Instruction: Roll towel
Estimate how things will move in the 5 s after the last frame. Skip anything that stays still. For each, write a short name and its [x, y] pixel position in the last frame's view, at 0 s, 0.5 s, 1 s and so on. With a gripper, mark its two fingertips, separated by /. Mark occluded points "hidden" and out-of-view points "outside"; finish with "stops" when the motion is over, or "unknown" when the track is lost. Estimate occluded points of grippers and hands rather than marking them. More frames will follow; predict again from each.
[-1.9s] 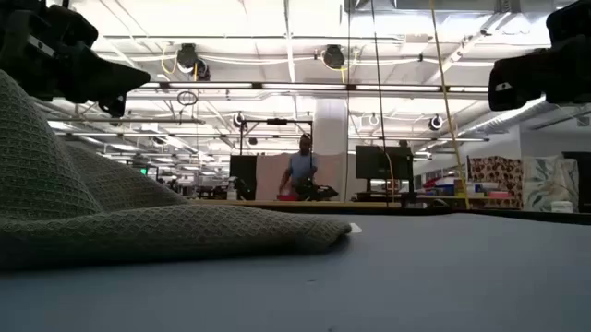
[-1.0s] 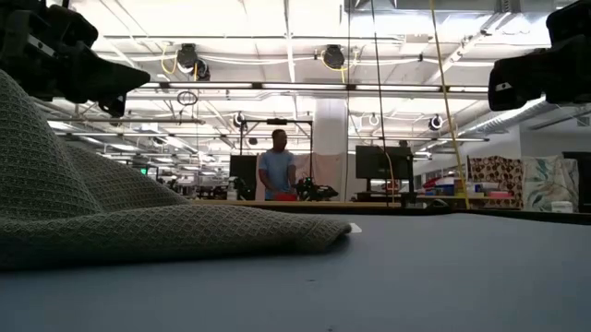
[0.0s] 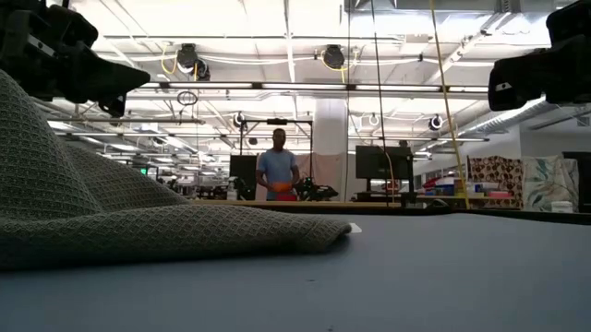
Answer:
robot's left gripper: [146, 79]/[146, 79] [146, 79]/[146, 79] [146, 79]/[146, 79] [146, 79]/[146, 79] [147, 74]/[147, 74] [144, 16]/[143, 16] outside [202, 12]/[202, 11] [235, 97]/[229, 86] [218, 199]/[209, 198] [207, 239]/[198, 244]
robot's right gripper: [497, 65]/[497, 65] [497, 65]/[497, 65] [497, 65]/[497, 65] [497, 65]/[497, 65] [497, 63]/[497, 63] [496, 64]/[496, 64] [496, 71]/[496, 71] [489, 85]/[489, 85] [485, 66]/[485, 66] [455, 48]/[455, 48] [447, 75]/[447, 75]

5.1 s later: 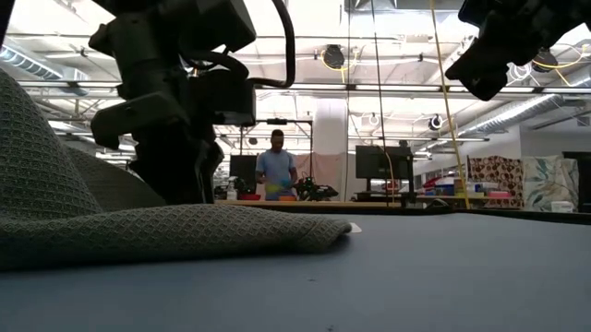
gray-green woven towel: [97, 198] [100, 196] [137, 179] [151, 178] [153, 170] [149, 158] [173, 164] [180, 163] [187, 149] [187, 143] [202, 153]
robot's left gripper: [205, 240]/[197, 245] [205, 231]/[205, 231] [259, 154]/[259, 154] [279, 128]/[279, 128] [292, 113]/[292, 113] [287, 69]/[287, 69] [294, 50]/[294, 51] [288, 44]/[288, 44] outside outside [288, 10]/[288, 10]
robot's right gripper: [447, 75]/[447, 75] [445, 74]/[445, 74] [411, 89]/[411, 89] [383, 155]/[382, 158] [362, 162]/[363, 166] [334, 139]/[337, 147] [267, 133]/[271, 140] [315, 145]/[318, 149] [310, 145]/[319, 145] [264, 122]/[262, 132] [305, 147]/[299, 158]

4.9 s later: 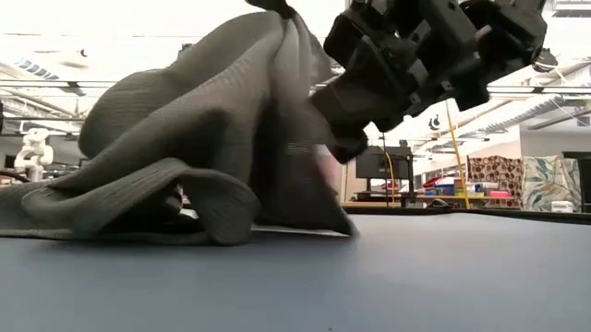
gray-green woven towel: [201, 154] [203, 151] [206, 149] [208, 149] [208, 154] [209, 158] [209, 165] [191, 182] [187, 186] stops
robot's left gripper: [287, 13]/[288, 13] outside outside outside outside [303, 7]/[302, 7] [293, 42]/[293, 41] [279, 58]/[282, 51] [219, 161]/[220, 165] [224, 191]/[224, 191] [234, 178]/[234, 178]
robot's right gripper: [293, 116]/[286, 131] [345, 152]/[343, 157] [372, 153]/[372, 153] [367, 47]/[370, 51] [343, 32]/[347, 40] [320, 81]/[317, 85] [346, 96]/[346, 96] [378, 122]/[378, 122] [386, 131]/[386, 131] [373, 148]/[373, 148] [368, 145]/[368, 145]

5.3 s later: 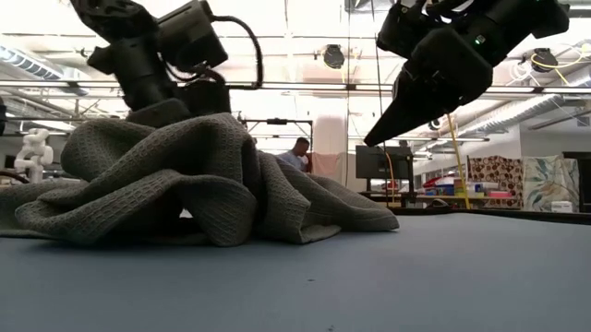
gray-green woven towel: [185, 186] [180, 186] [181, 187] [181, 187] [181, 187] [181, 189] [181, 189] [188, 190] [213, 190] [226, 190] [226, 190]
robot's left gripper: [204, 201]/[203, 201] [205, 205]/[202, 204] [217, 199]/[217, 199] [212, 175]/[212, 175] [144, 158]/[142, 155] [129, 202]/[125, 201] [145, 200]/[144, 200] [130, 203]/[130, 203] [112, 173]/[111, 170] [104, 170]/[102, 167] [160, 135]/[158, 132]
robot's right gripper: [366, 143]/[366, 143] [365, 143]/[365, 143] [363, 174]/[363, 174] [335, 190]/[335, 190] [320, 181]/[320, 181] [320, 182]/[320, 182] [326, 192]/[326, 192] [375, 233]/[375, 227] [434, 208]/[431, 198] [426, 144]/[427, 145] [385, 188]/[383, 192]

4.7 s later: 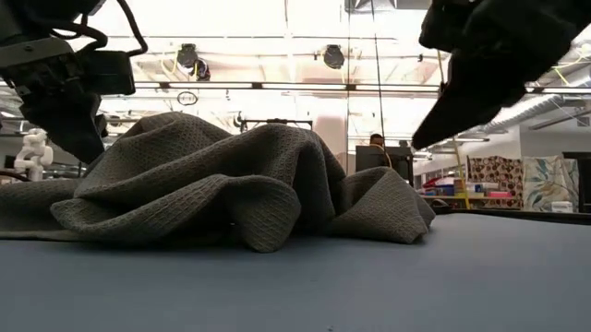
gray-green woven towel: [226, 190] [226, 190] [252, 198] [300, 206] [300, 205] [295, 204] [289, 200] [281, 192] [274, 183] [275, 174] [276, 168]
robot's left gripper: [111, 168]/[109, 165] [178, 106]/[177, 102] [162, 160]/[158, 158] [168, 195]/[168, 198] [215, 99]/[214, 95] [233, 76]/[230, 70] [290, 52]/[289, 46] [302, 53]/[302, 48] [310, 60]/[312, 56] [325, 92]/[334, 79] [347, 54]/[348, 53]
robot's right gripper: [417, 143]/[415, 149] [401, 238]/[401, 236] [544, 250]/[529, 245] outside outside outside [563, 207]/[560, 207] [489, 134]/[489, 134] [369, 80]/[369, 80] [339, 64]/[339, 64] [355, 34]/[355, 34]

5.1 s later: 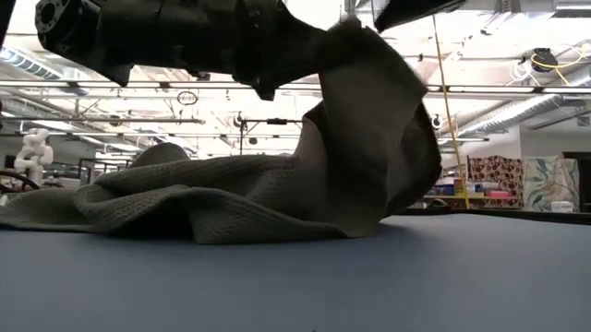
gray-green woven towel: [276, 167] [290, 160] [297, 158] [298, 161] [298, 162] [298, 163] [294, 169] [289, 176] [271, 186] [272, 181] [273, 176]
robot's left gripper: [349, 45]/[350, 44] outside outside [329, 22]/[329, 21] [326, 27]/[326, 26] [326, 27]/[326, 27] [328, 51]/[324, 33] [267, 66]/[261, 40] [289, 32]/[298, 2] [315, 61]/[329, 47] [304, 21]/[305, 20]
robot's right gripper: [379, 26]/[379, 27] [491, 91]/[475, 92] [445, 12]/[423, 30] [456, 53]/[419, 21] [424, 83]/[393, 31] [392, 85]/[380, 66] [378, 37]/[377, 36] [358, 37]/[358, 37] [314, 31]/[314, 31] [312, 26]/[312, 26] outside

